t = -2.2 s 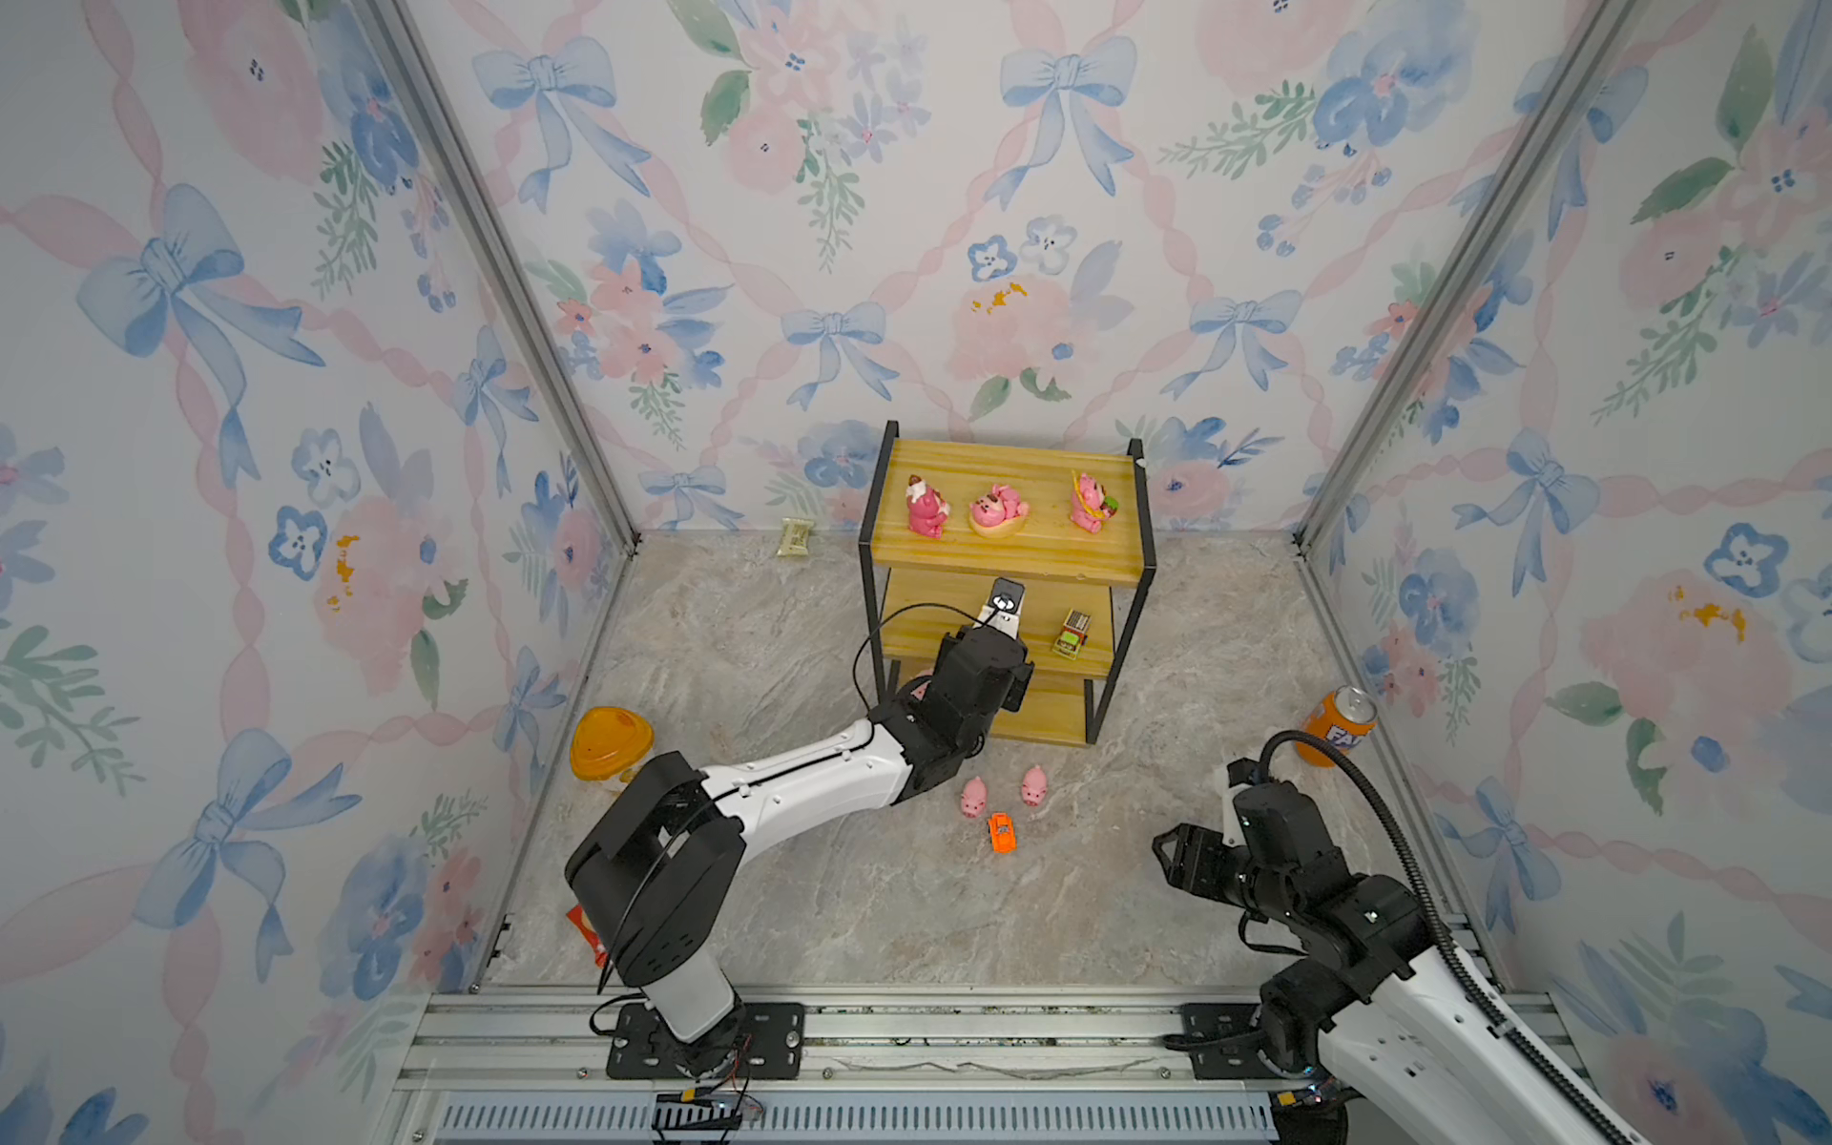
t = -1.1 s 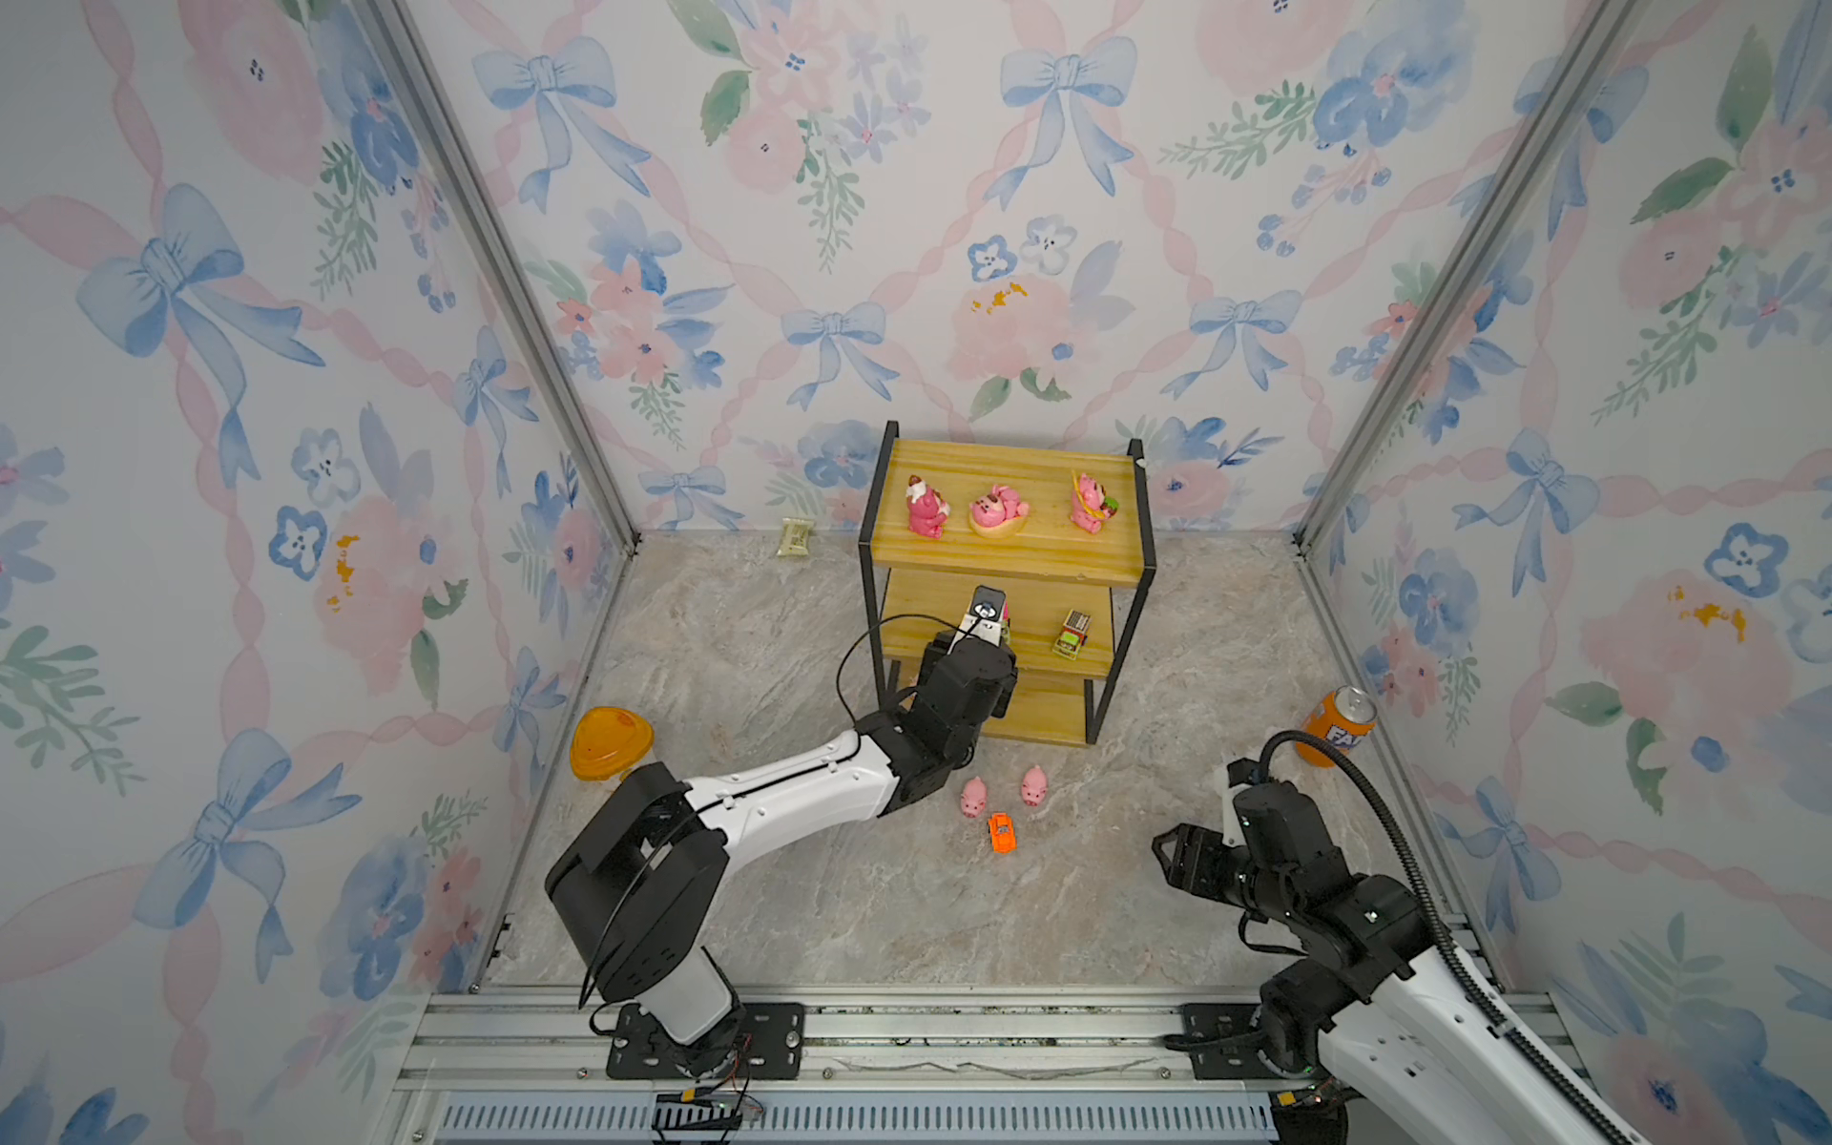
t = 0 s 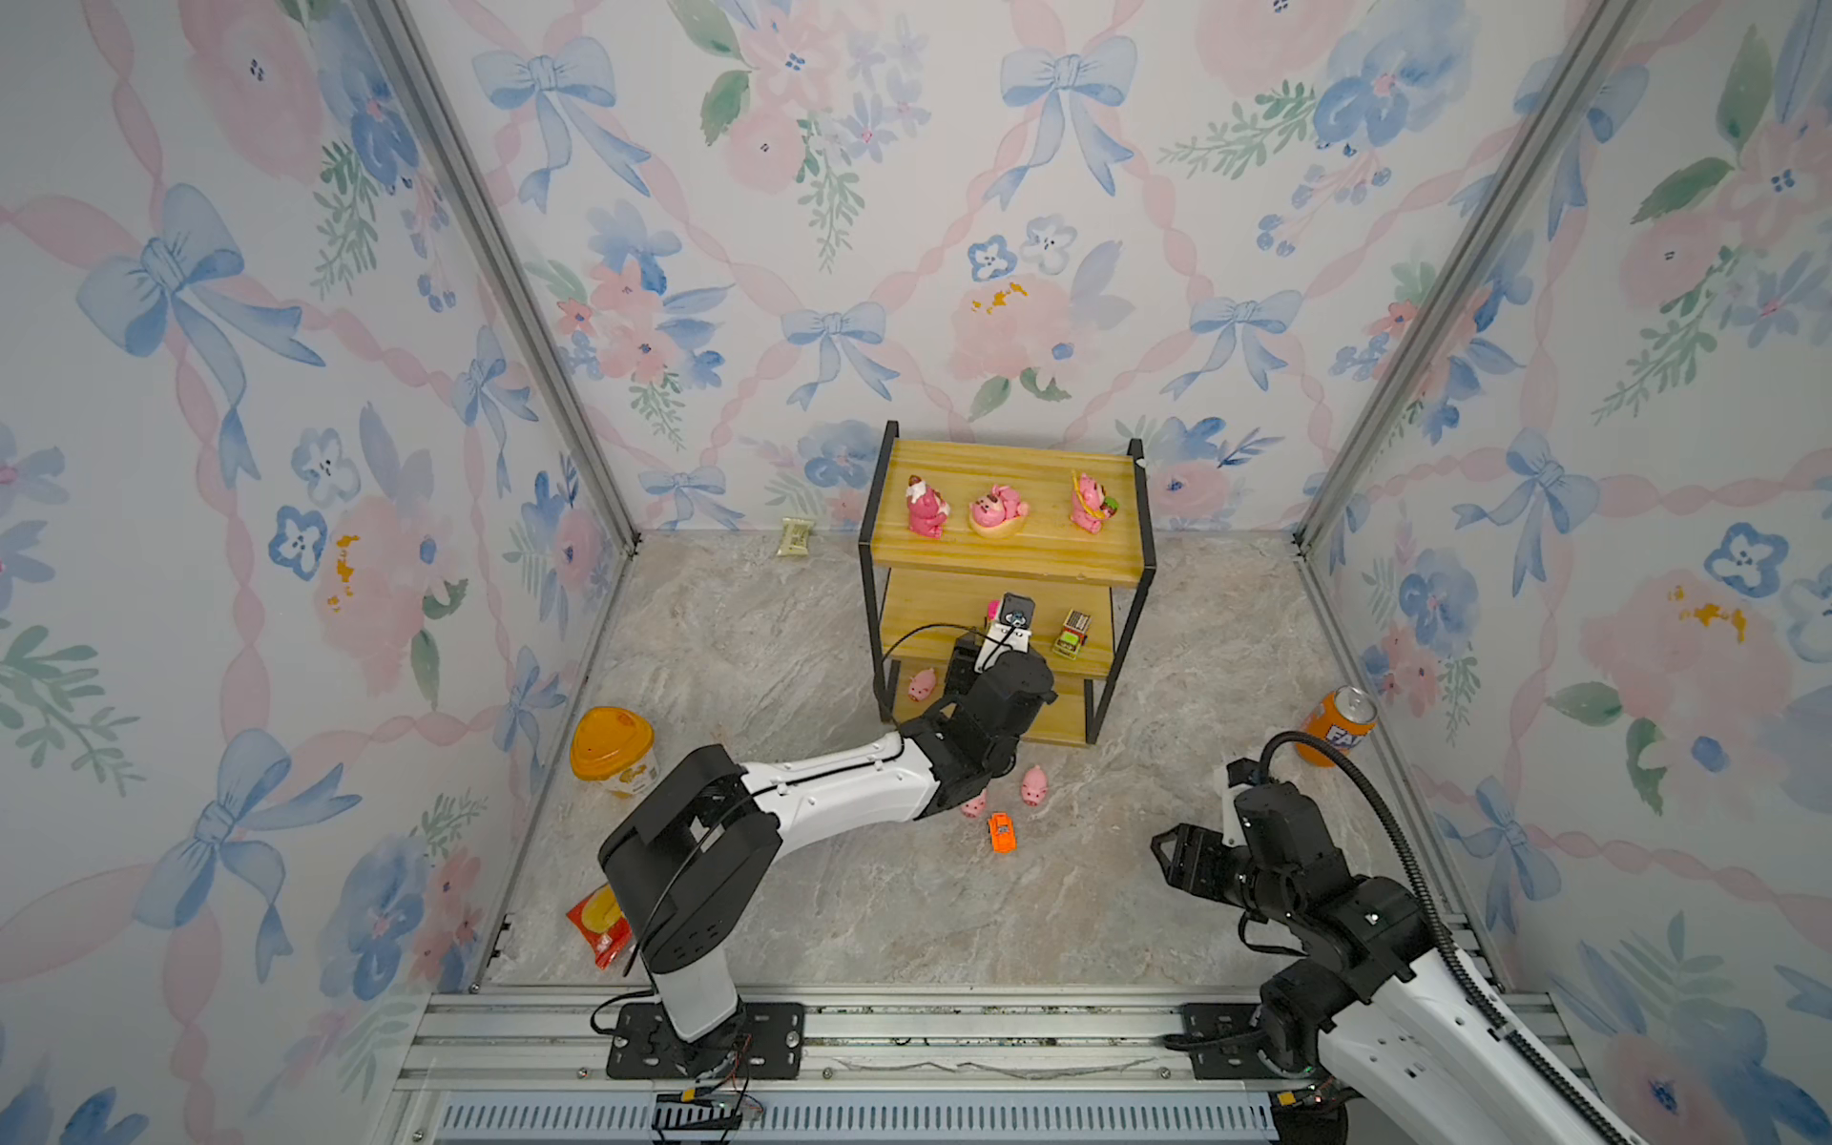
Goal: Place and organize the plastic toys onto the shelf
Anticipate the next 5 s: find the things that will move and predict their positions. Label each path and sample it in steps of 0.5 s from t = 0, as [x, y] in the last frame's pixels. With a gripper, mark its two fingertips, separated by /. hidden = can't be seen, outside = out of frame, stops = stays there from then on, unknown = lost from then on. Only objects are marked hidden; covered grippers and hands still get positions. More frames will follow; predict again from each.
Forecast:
robot's left gripper: [976, 630]/[1021, 641] [948, 628]/[995, 637] [945, 624]/[993, 633] [953, 631]/[1000, 642] [963, 631]/[1011, 644] [950, 663]/[1017, 684] [949, 790]/[1009, 817] [970, 834]/[1027, 856] [979, 833]/[1021, 847] stops

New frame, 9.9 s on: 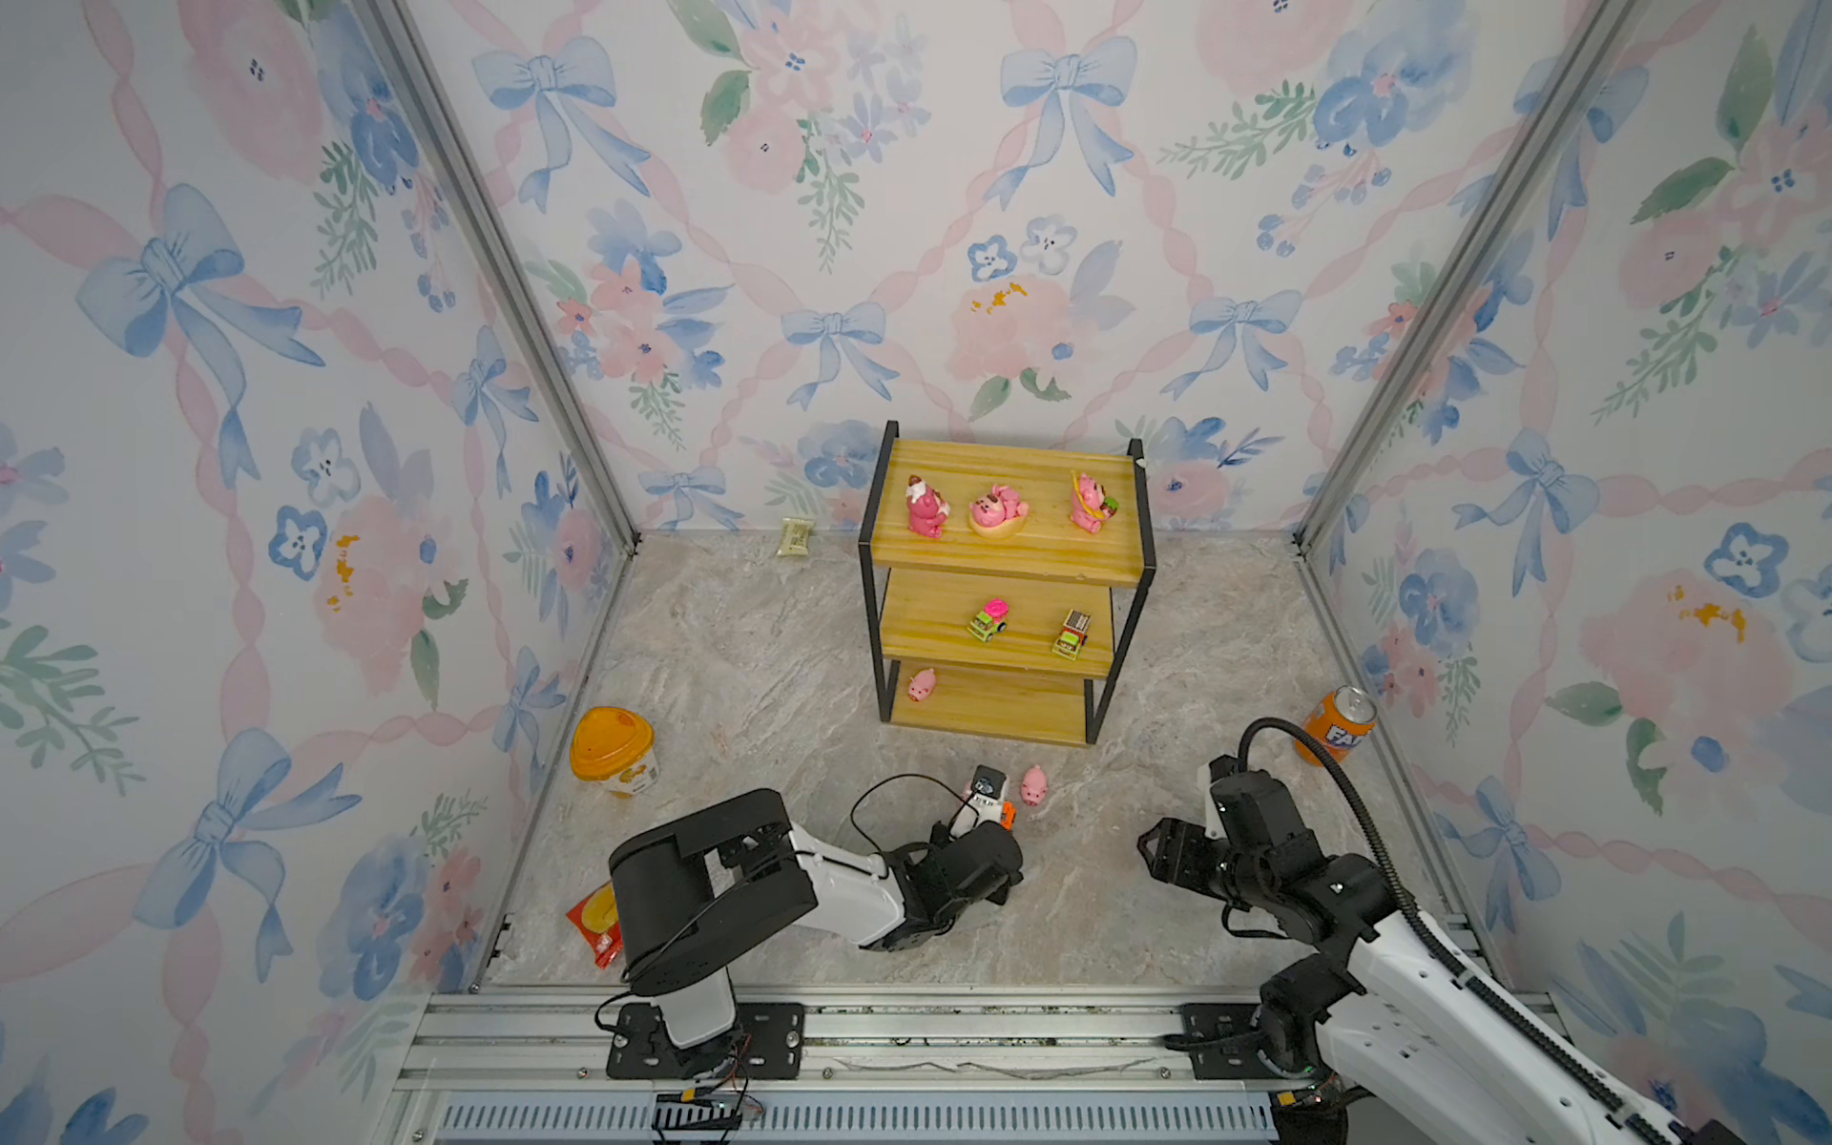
orange toy car: [1005, 816] [998, 809] [990, 746] [959, 659] hidden hidden hidden hidden [930, 608] stops
robot's left gripper: [988, 828]/[1006, 836] [980, 830]/[995, 837] [971, 752]/[988, 761] [935, 667]/[953, 675] [935, 631]/[953, 638] [935, 620]/[953, 628] [926, 617]/[945, 624] [918, 611]/[939, 619] stops

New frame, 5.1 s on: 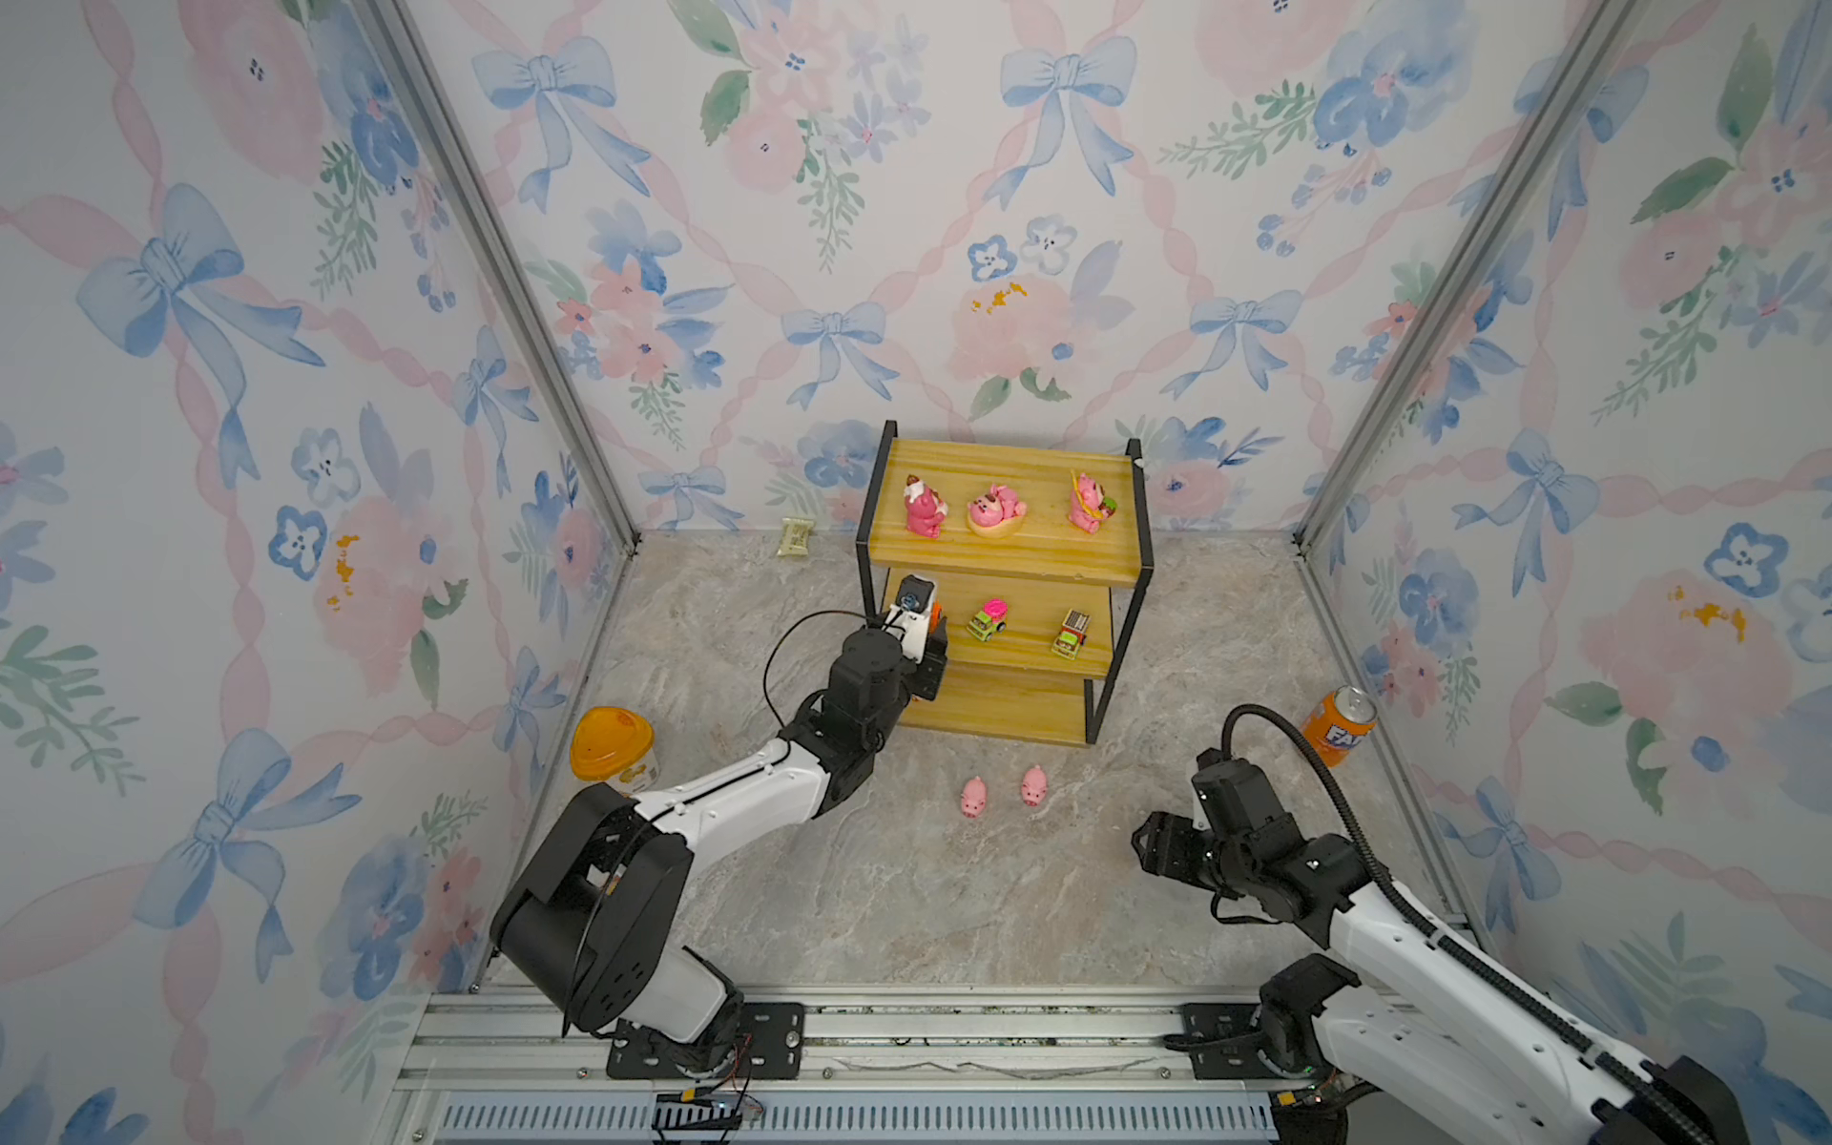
robot's left gripper: [910, 607]/[942, 620] [902, 601]/[938, 613] [907, 669]/[948, 687] [930, 801]/[964, 820] [941, 822]/[973, 839] [971, 809]/[999, 821] [959, 797]/[987, 806] [974, 792]/[1001, 802] [975, 785]/[989, 790] [958, 791]/[974, 799] [954, 786]/[977, 794]

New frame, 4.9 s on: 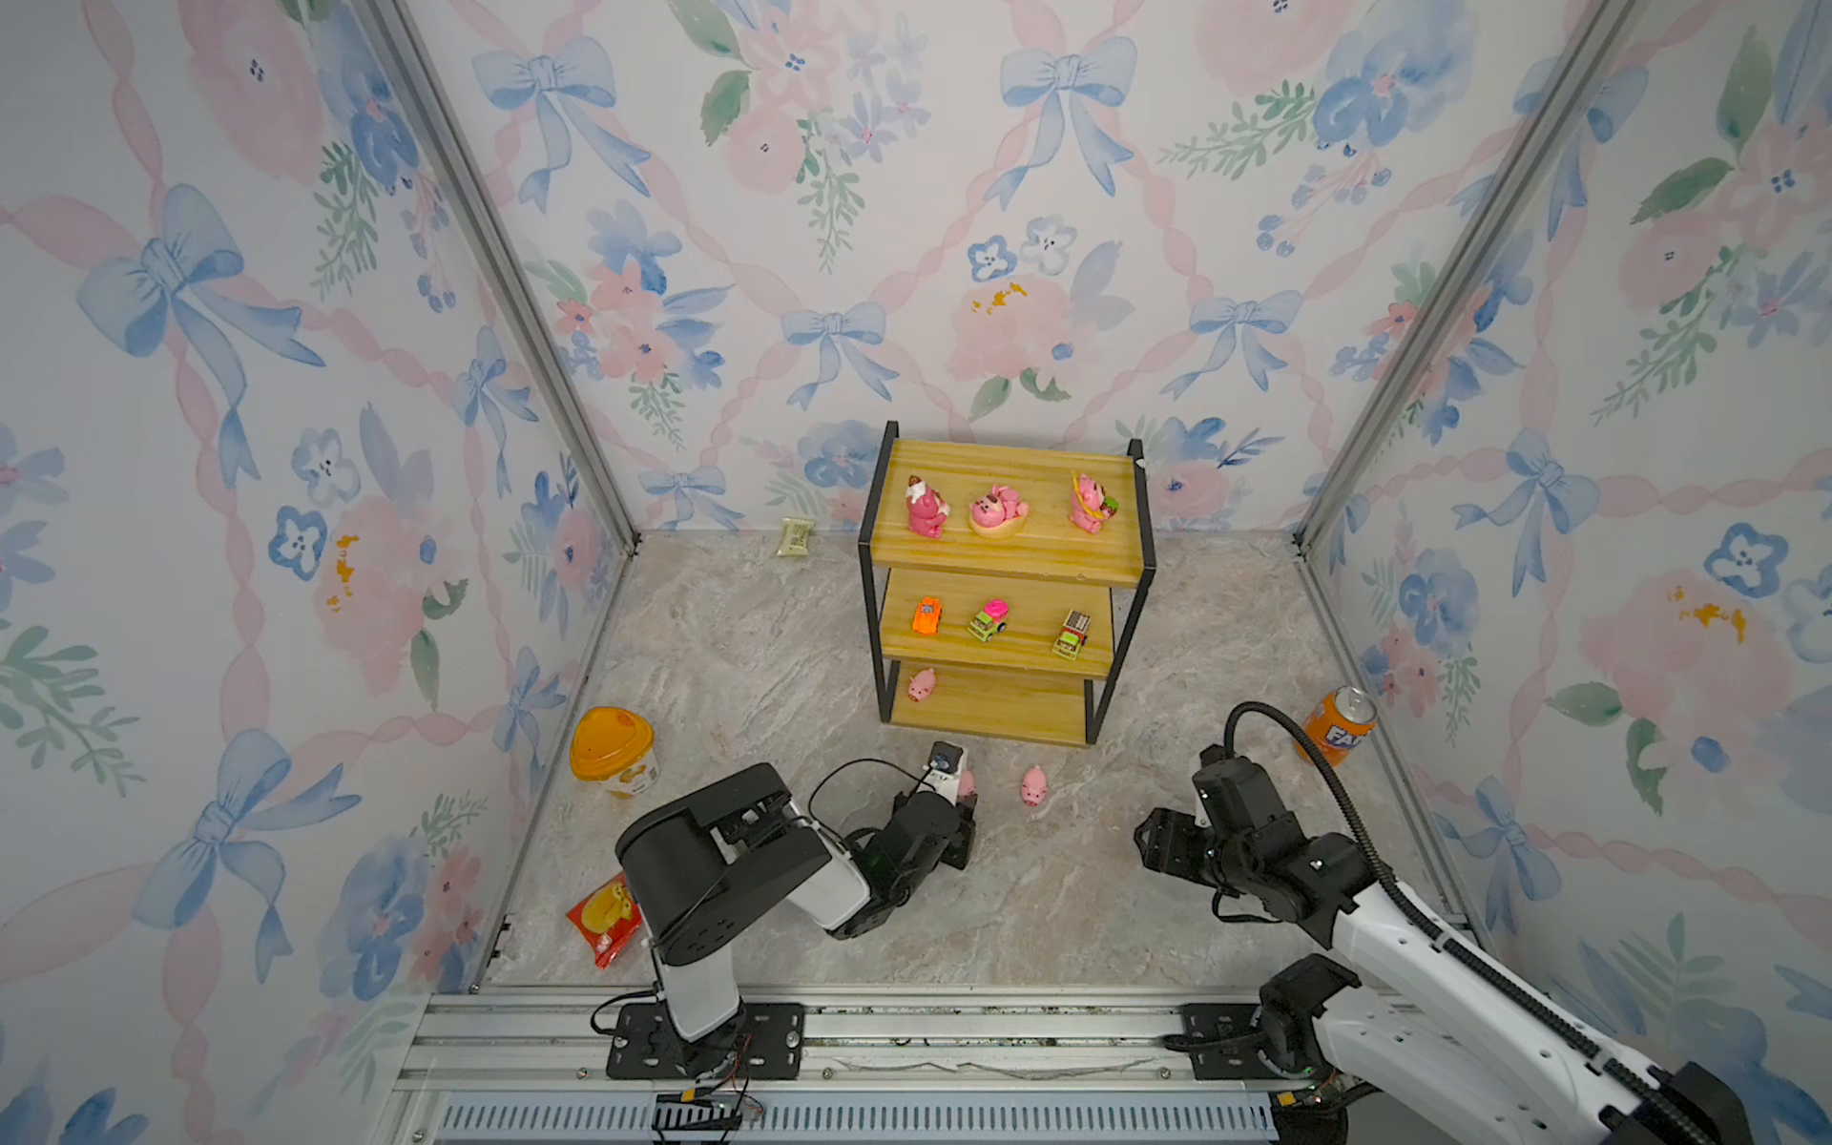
small pink toy pig: [962, 784] [967, 773] [971, 756] [974, 724] [974, 705] stops
robot's left gripper: [951, 789]/[975, 799] [965, 783]/[975, 786] [967, 776]/[975, 780] [969, 723]/[979, 726] [973, 719]/[982, 722] [978, 715]/[988, 718] [986, 708]/[996, 712] [985, 711]/[997, 715] [986, 709]/[1000, 714] [979, 707]/[999, 713] [968, 711]/[991, 718]

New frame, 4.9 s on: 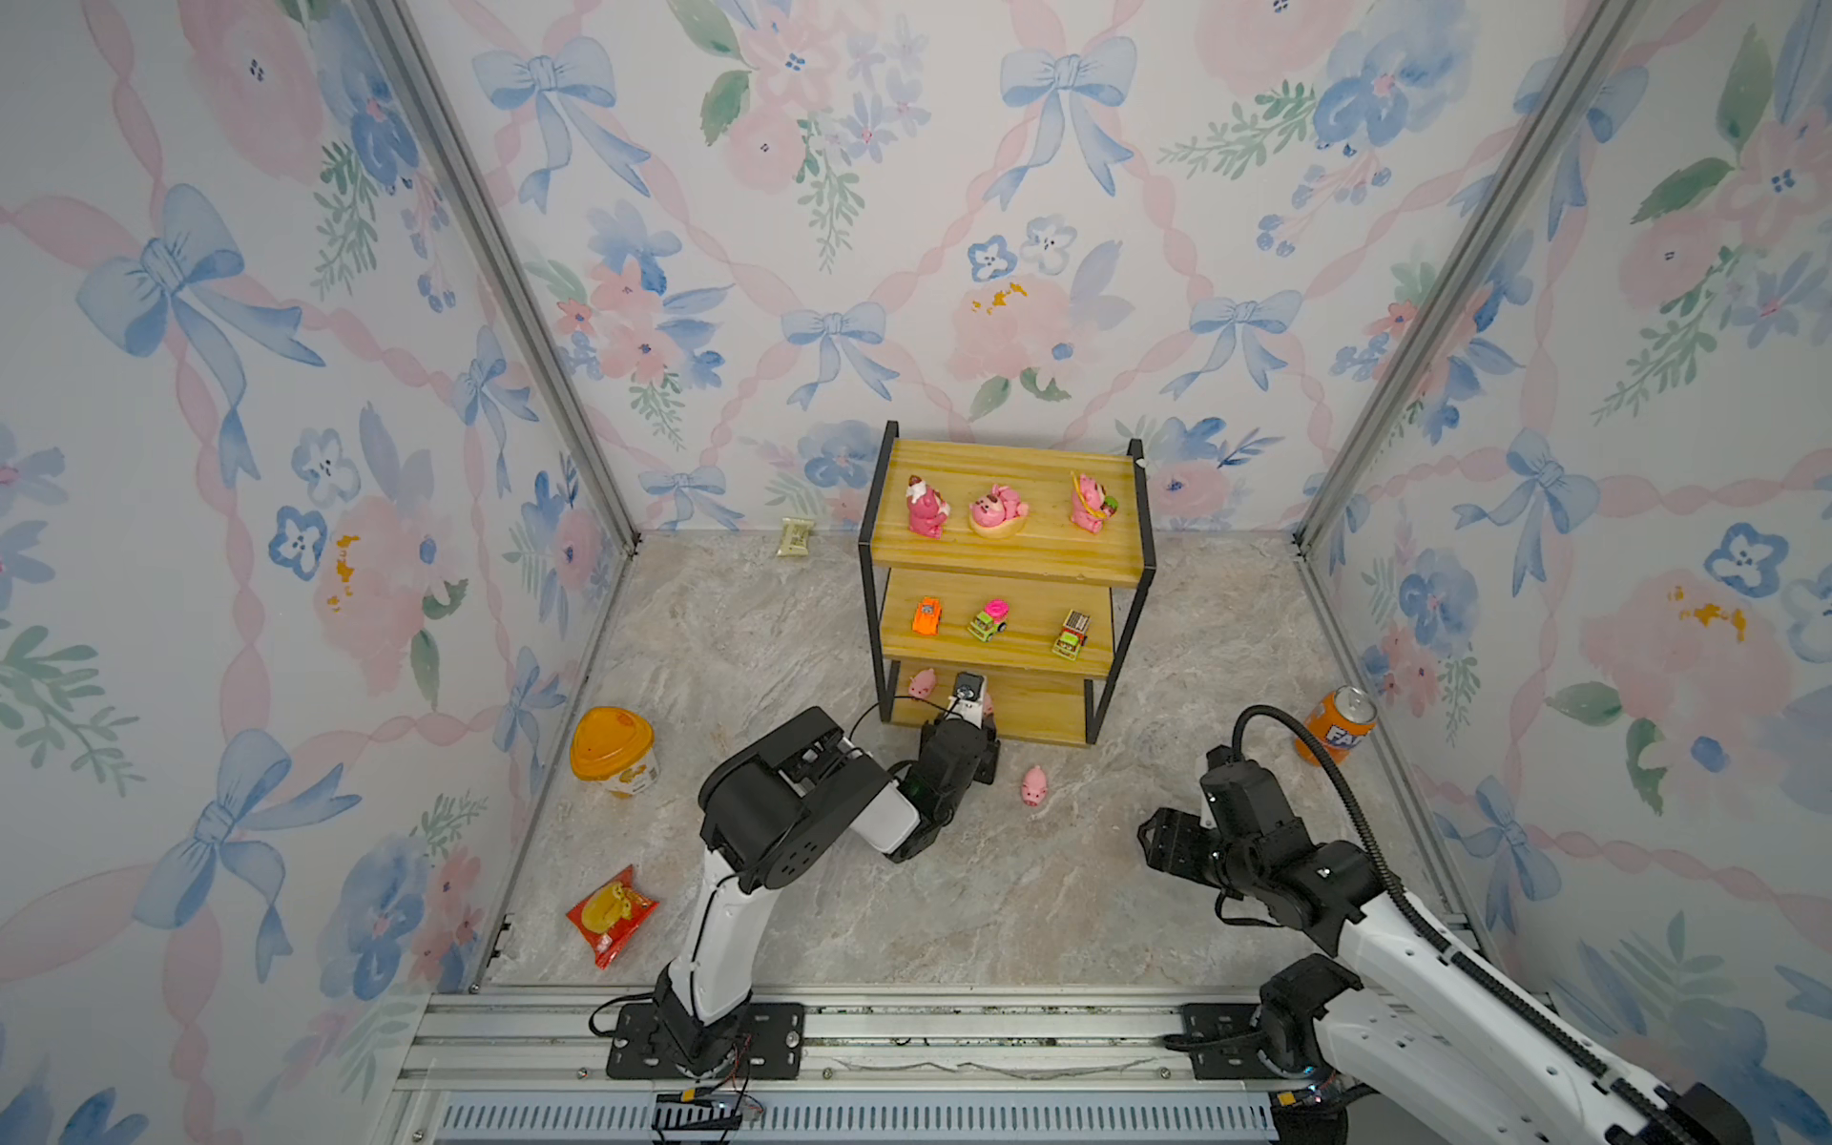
small pink toy pig: [1033, 784] [1033, 784] [1033, 784] [1033, 784] [1033, 784] [1033, 784] [1033, 784] [1033, 784] [1031, 775] [1041, 768] [1049, 735]
robot's left gripper: [968, 711]/[992, 718] [958, 712]/[984, 719] [948, 719]/[980, 728] [947, 769]/[982, 784] [999, 827]/[1036, 854] [1010, 814]/[1050, 841] [1007, 794]/[1044, 814] [1018, 782]/[1050, 799] [1019, 776]/[1041, 787] [1030, 771]/[1049, 782] [1041, 730]/[1062, 740]

